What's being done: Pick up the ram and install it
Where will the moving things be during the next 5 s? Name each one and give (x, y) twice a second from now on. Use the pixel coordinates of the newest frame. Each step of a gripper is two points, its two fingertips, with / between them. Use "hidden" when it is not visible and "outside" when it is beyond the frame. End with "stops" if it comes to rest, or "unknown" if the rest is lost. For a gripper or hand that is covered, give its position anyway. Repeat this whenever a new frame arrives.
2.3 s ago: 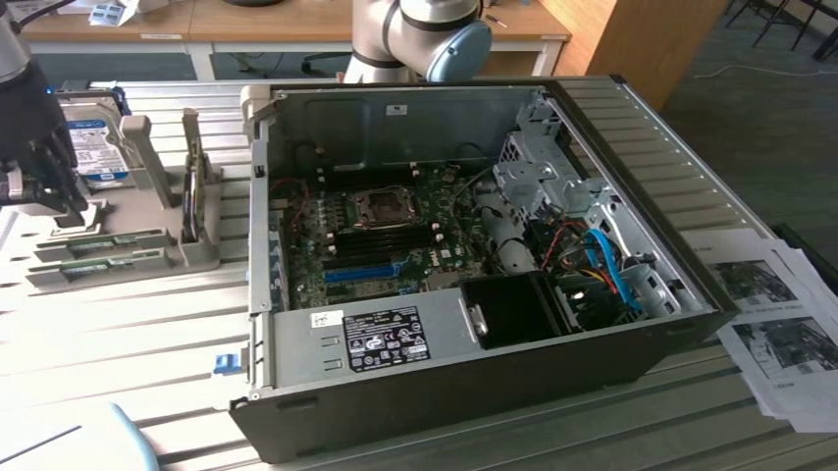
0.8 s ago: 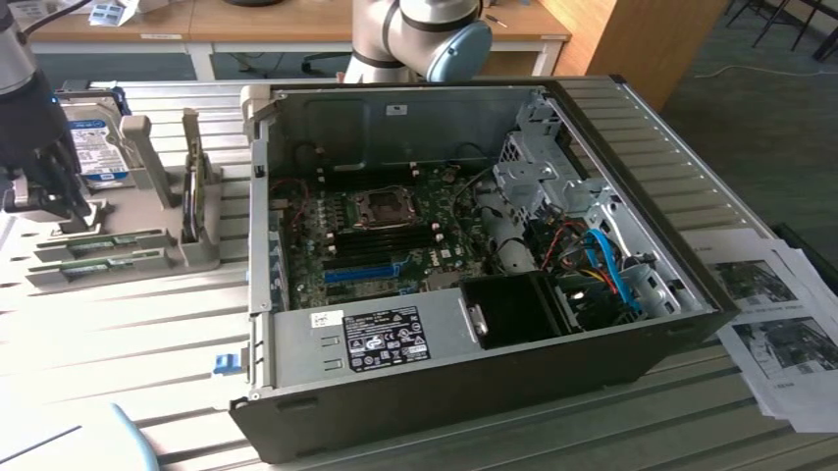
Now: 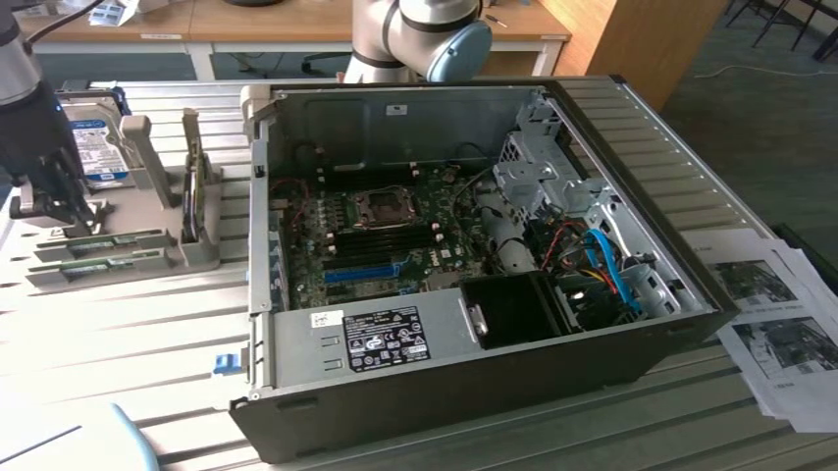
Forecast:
black robot gripper: (79, 234)/(85, 220) (80, 238)/(87, 223) (81, 241)/(88, 227) (81, 243)/(88, 229) (81, 245)/(88, 231) (81, 247)/(88, 233) (81, 249)/(88, 234) (80, 250)/(87, 236) stops

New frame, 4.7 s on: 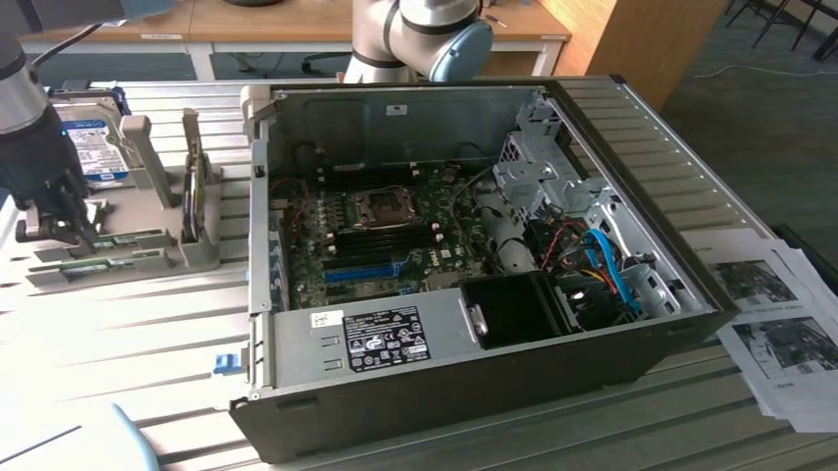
black robot gripper: (82, 254)/(89, 239) (84, 256)/(91, 242) (86, 259)/(93, 245) (88, 262)/(95, 248) (90, 264)/(97, 250) (92, 265)/(98, 251) (94, 266)/(99, 251) (97, 266)/(102, 251) (100, 266)/(105, 251) stops

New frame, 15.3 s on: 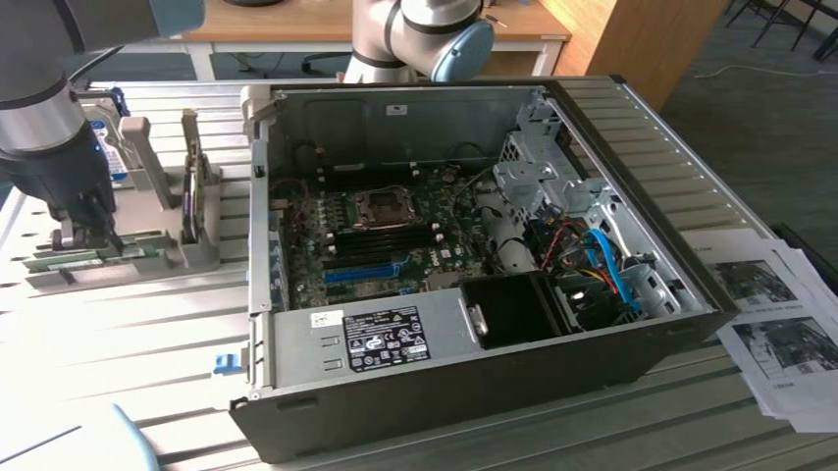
green RAM stick: (92, 259) (90, 257) (88, 256) (86, 254) (85, 251) (83, 249) (81, 248) (79, 247) (77, 244) stops
black robot gripper: (109, 255)/(110, 250) (107, 253)/(109, 248) (106, 252)/(107, 246) (105, 250)/(106, 245) (103, 247)/(104, 242) (102, 245)/(103, 240) (100, 243)/(102, 238) (99, 242)/(100, 236) (97, 239)/(99, 234) stops

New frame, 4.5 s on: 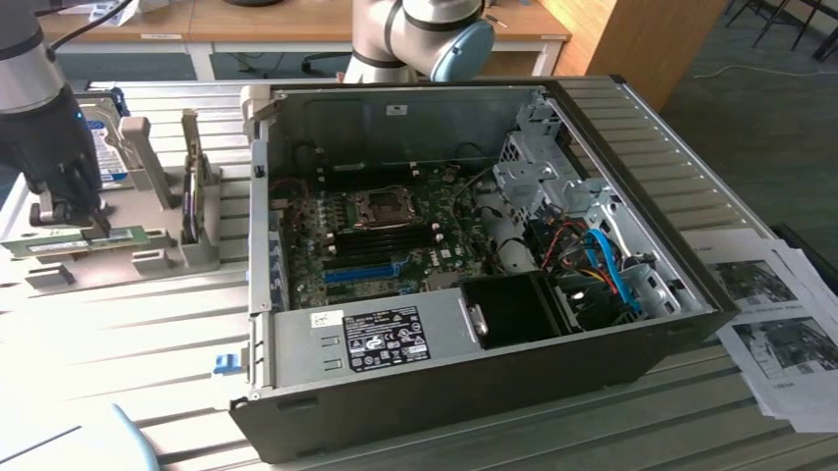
green RAM stick: (75, 242) (73, 241) (72, 238) (71, 235) (69, 233) (67, 230) (65, 228) (64, 226) (62, 224) stops
black robot gripper: (96, 237)/(97, 232) (94, 235)/(96, 230) (92, 233)/(93, 227) (90, 230)/(92, 225) (89, 228)/(90, 223) (87, 226)/(89, 220) (86, 224)/(88, 218) (85, 221)/(86, 216) (83, 219)/(84, 214) stops

